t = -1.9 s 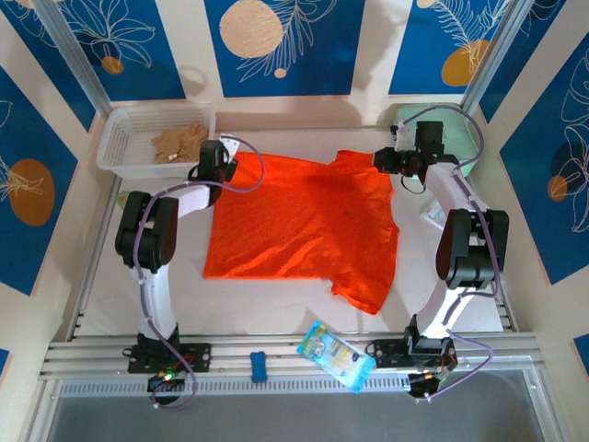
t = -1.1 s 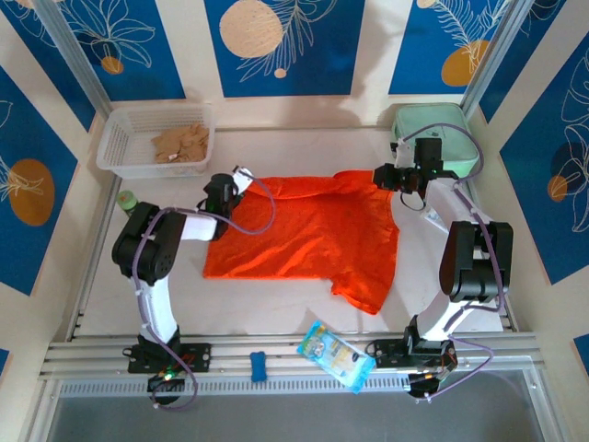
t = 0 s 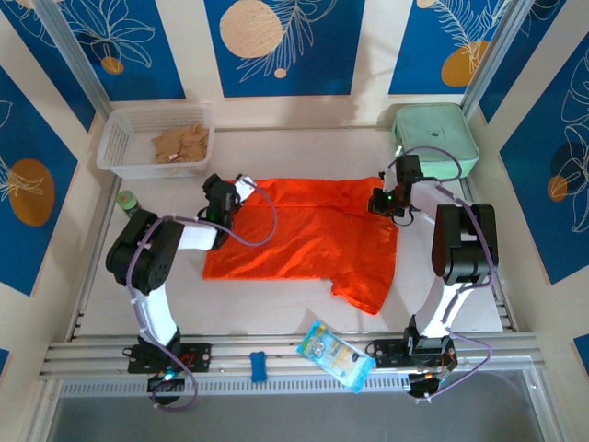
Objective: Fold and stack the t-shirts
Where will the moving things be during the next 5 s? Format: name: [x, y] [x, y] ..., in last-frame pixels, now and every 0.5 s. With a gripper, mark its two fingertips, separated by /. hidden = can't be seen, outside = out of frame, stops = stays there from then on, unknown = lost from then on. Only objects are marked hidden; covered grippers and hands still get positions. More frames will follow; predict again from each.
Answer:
robot's left gripper: [218, 178]/[232, 191] [214, 153]/[239, 171] [183, 144]/[218, 157] [166, 161]/[206, 168] [169, 171]/[208, 177] [171, 172]/[210, 179] [169, 172]/[209, 178] [170, 175]/[209, 182] [164, 178]/[204, 183] [155, 194]/[196, 195] [156, 257]/[193, 247]
robot's right gripper: [371, 210]/[371, 210] [367, 213]/[374, 215] [363, 220]/[373, 223] [362, 202]/[373, 205] [357, 185]/[357, 185] [350, 200]/[350, 200] [344, 207]/[344, 207] [340, 218]/[340, 218] [352, 212]/[352, 212] [351, 232]/[351, 232] [349, 207]/[356, 210]

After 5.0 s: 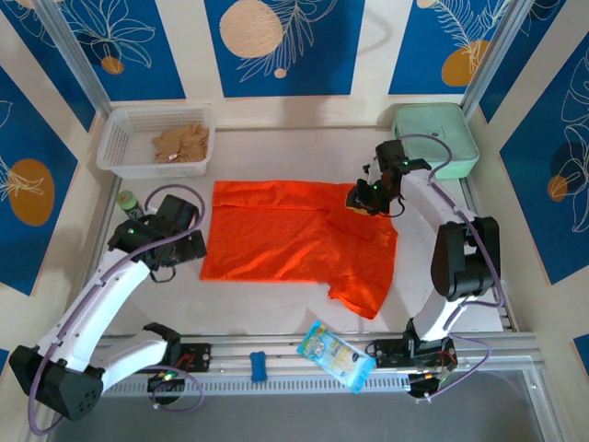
robot's left gripper: [155, 256]/[193, 246] [182, 286]/[203, 273] [197, 283]/[210, 273] [201, 280]/[206, 277] [203, 279]/[203, 278] [204, 278]/[204, 278] [211, 257]/[211, 257] [210, 253]/[210, 253] [210, 256]/[210, 256] [208, 258]/[208, 257] [202, 249]/[202, 249]
robot's right gripper: [349, 207]/[356, 210] [344, 212]/[352, 214] [343, 217]/[351, 218] [344, 219]/[353, 220] [353, 206]/[366, 195] [362, 292]/[360, 272] [372, 331]/[363, 315] [369, 326]/[363, 313] [364, 315]/[364, 315] [368, 300]/[368, 300] [360, 255]/[360, 255]

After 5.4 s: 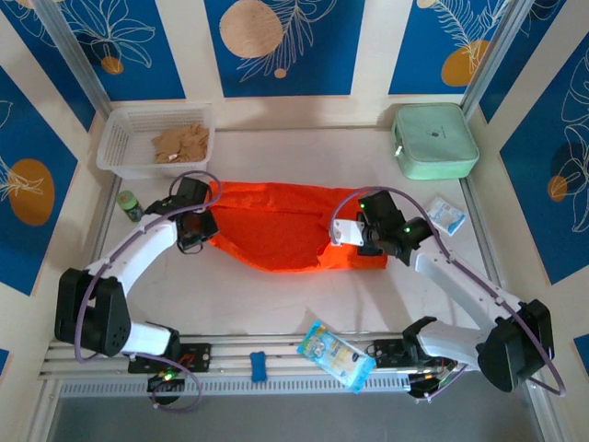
orange-red t-shirt: [299, 227] [296, 220] [294, 218] [294, 217] [294, 217] [294, 217] [294, 217] [294, 217] [293, 215] [289, 214] [275, 219]
robot's left gripper: [206, 234]/[206, 234] [202, 225]/[203, 225] [203, 222]/[203, 222] [202, 222]/[204, 221] [193, 226]/[213, 218] [187, 215]/[209, 205] [205, 188]/[213, 185] [224, 185]/[225, 185] [226, 192]/[226, 192] [220, 215]/[221, 215] [220, 247]/[220, 247]
robot's right gripper: [359, 232]/[359, 232] [362, 213]/[362, 213] [363, 207]/[363, 207] [362, 202]/[362, 202] [360, 203]/[360, 203] [360, 197]/[370, 188] [372, 183]/[385, 184] [360, 231]/[360, 231] [356, 239]/[356, 239] [351, 225]/[351, 225] [345, 196]/[346, 196]

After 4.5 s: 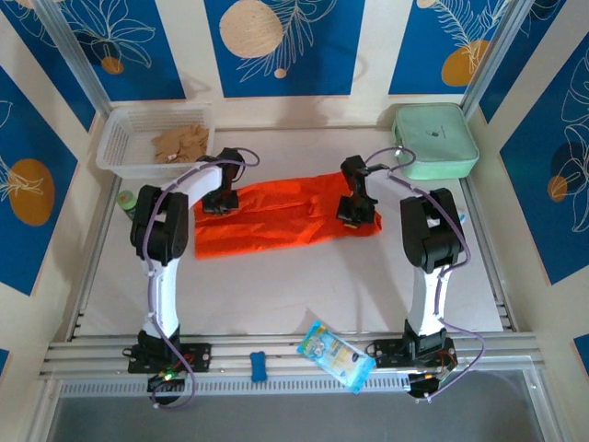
orange-red t-shirt: [289, 214] [275, 219] [282, 226] [289, 233] stops
robot's left gripper: [220, 214]/[221, 214] [220, 246]/[220, 246] [248, 274]/[248, 274] [270, 287]/[270, 287] [276, 284]/[276, 284] [274, 246]/[291, 242] [238, 159]/[276, 174] [237, 182]/[257, 220] [247, 251]/[239, 288] [260, 296]/[247, 320] [261, 303]/[247, 324]
robot's right gripper: [351, 225]/[351, 225] [346, 197]/[346, 197] [329, 177]/[330, 177] [320, 174]/[320, 174] [316, 172]/[316, 172] [315, 157]/[320, 159] [341, 102]/[359, 96] [338, 259]/[340, 221] [345, 308]/[332, 280] [335, 314]/[323, 293] [334, 313]/[323, 294]

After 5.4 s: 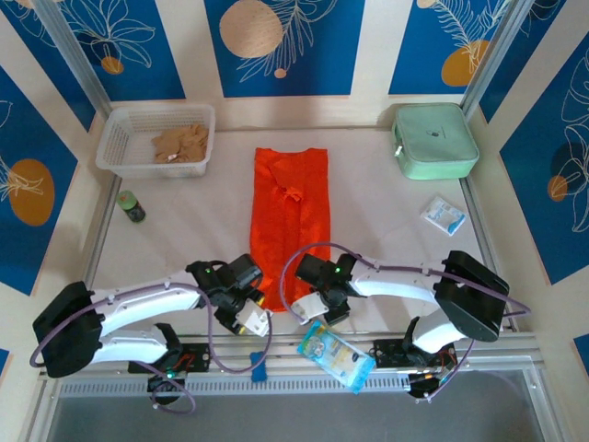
orange-red t-shirt: [290, 233] [290, 234] [291, 235] [291, 240] [294, 241] [297, 234] [297, 219] [297, 214] [297, 211] stops
robot's left gripper: [258, 305]/[244, 325] [260, 298]/[248, 317] [259, 302]/[248, 317] [255, 308]/[250, 314] [255, 306]/[255, 306] [262, 286]/[262, 286] [263, 255]/[263, 256] [264, 220]/[264, 221] [264, 217]/[264, 217] [270, 210]/[270, 217] [266, 185]/[270, 202]
robot's right gripper: [332, 315]/[322, 298] [331, 316]/[323, 300] [331, 315]/[324, 301] [331, 314]/[327, 307] [326, 308]/[326, 308] [333, 303]/[333, 303] [330, 255]/[330, 255] [331, 225]/[331, 225] [331, 217]/[331, 217] [330, 214]/[331, 213] [327, 202]/[334, 191]

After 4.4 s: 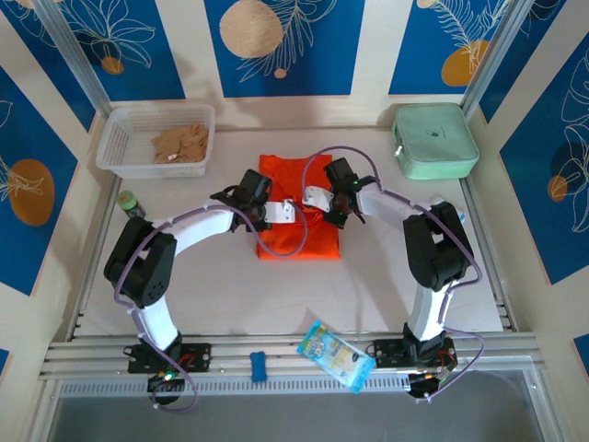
robot's left gripper: [269, 213]/[269, 215] [268, 193]/[270, 209] [252, 163]/[264, 188] [257, 175]/[261, 206] [270, 222]/[261, 253] [270, 238]/[258, 268] [274, 247]/[263, 273] [274, 256]/[265, 276] [270, 249]/[260, 269] [269, 248]/[262, 262] [266, 254]/[263, 259]
robot's right gripper: [330, 214]/[330, 214] [328, 206]/[334, 195] [330, 185]/[337, 172] [333, 213]/[335, 190] [346, 259]/[336, 240] [345, 264]/[336, 248] [340, 258]/[335, 248] [335, 251]/[335, 250] [334, 252]/[334, 252] stops

